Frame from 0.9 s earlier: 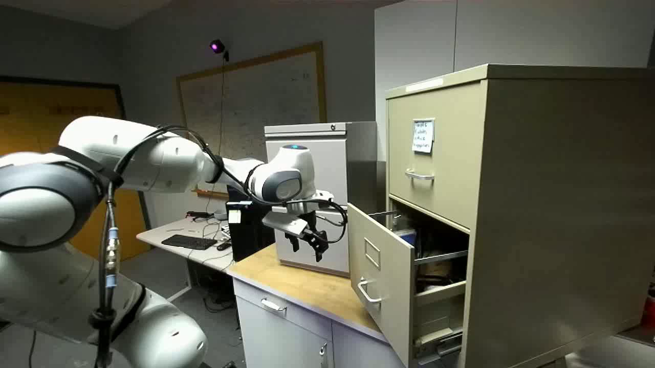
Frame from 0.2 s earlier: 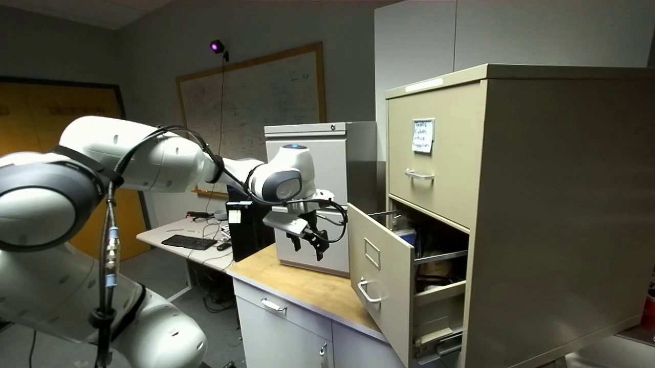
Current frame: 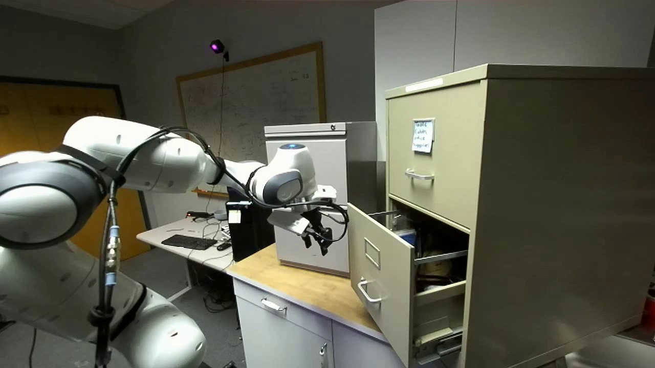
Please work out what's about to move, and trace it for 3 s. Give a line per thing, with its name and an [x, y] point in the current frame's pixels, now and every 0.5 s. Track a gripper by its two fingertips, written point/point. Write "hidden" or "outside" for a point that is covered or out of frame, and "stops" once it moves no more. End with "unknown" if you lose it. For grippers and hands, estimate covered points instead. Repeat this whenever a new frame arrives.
beige filing cabinet drawer: [399, 282] [399, 282] [401, 282] [410, 278] [419, 274] [425, 272] [429, 270]
gripper: [325, 255]/[308, 248] [344, 237]/[341, 234] [352, 239]/[352, 239] [368, 236]/[367, 236] [384, 233]/[384, 233] [390, 231]/[390, 231] [392, 231]/[392, 231]

